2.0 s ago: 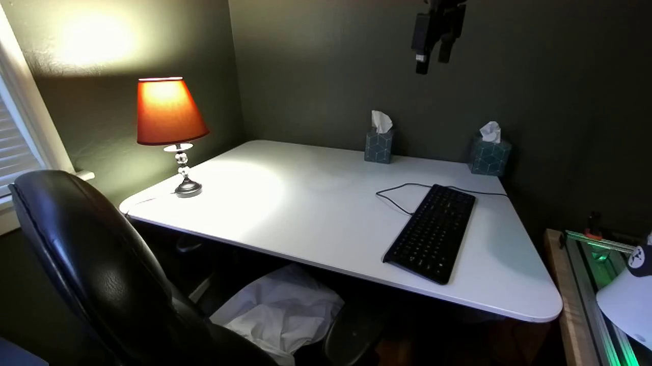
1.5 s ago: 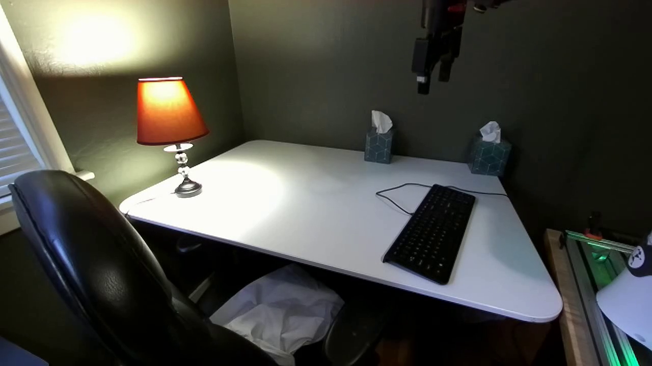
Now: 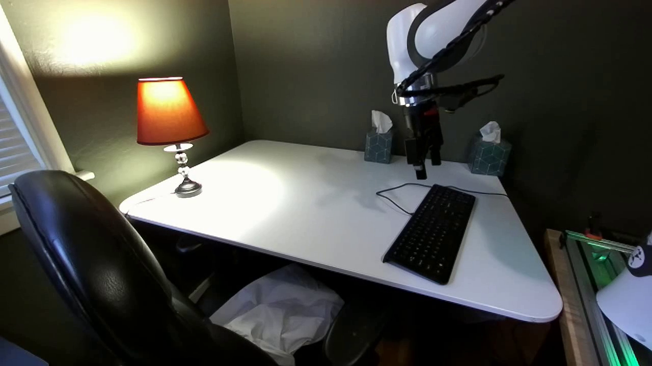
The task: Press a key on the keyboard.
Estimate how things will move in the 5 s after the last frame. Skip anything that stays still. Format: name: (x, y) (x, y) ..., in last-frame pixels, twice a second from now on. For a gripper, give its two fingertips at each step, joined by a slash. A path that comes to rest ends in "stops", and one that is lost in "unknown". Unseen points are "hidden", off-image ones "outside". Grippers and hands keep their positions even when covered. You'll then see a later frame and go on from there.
gripper: (436, 165)/(423, 179) (427, 179)/(417, 193) (427, 179)/(418, 193) (434, 189)/(424, 204) (432, 203)/(426, 212) (423, 212)/(423, 212) (423, 213)/(423, 213) (425, 213)/(425, 213) stops

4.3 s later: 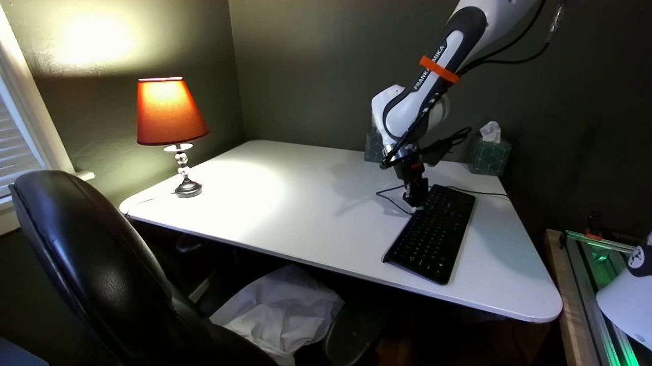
gripper: (425, 215)/(425, 215) (427, 216)/(427, 217) (428, 217)/(428, 217) (428, 216)/(428, 217) (427, 216)/(427, 217) (427, 216)/(427, 216) (427, 216)/(427, 216) (426, 213)/(425, 213) (428, 205)/(424, 211) (433, 189)/(423, 202) (434, 176)/(424, 189)

